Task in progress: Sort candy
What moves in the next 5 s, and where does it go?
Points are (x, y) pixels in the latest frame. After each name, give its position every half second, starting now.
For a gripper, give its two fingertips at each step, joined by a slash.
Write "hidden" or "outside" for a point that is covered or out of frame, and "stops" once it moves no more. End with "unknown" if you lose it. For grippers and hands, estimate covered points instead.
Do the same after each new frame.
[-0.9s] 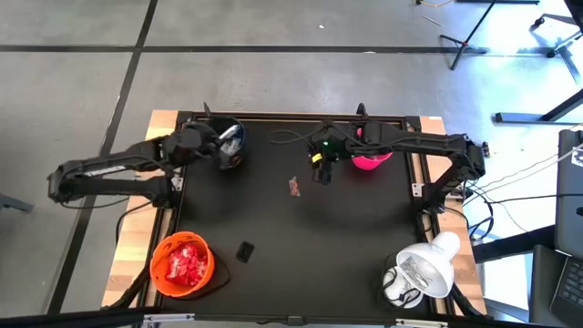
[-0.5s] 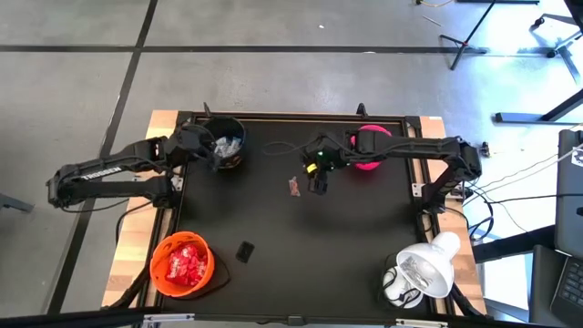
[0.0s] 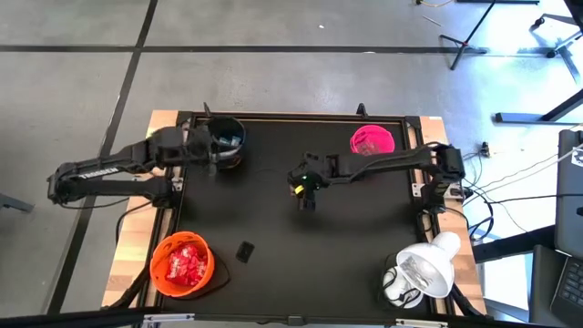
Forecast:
small brown wrapped candy: hidden hidden hidden hidden (317, 160) (366, 135) (385, 138) (375, 148) stops
left gripper: (239, 152)/(236, 142) (240, 165)/(240, 154) (241, 175)/(243, 163) (239, 179)/(242, 167) (238, 180)/(242, 169) (237, 182)/(240, 170) (236, 180)/(240, 168) (234, 174)/(238, 162) (216, 162)/(217, 149) (204, 166)/(206, 155) (201, 171)/(203, 161)
right gripper: (290, 184)/(295, 172) (289, 187)/(298, 178) (289, 188)/(298, 182) (293, 183)/(298, 179) (316, 162)/(318, 157) (365, 140)/(367, 134) (383, 141)/(386, 134) (374, 143)/(380, 131) (393, 153)/(395, 145) (410, 160)/(410, 156) (405, 171)/(405, 168)

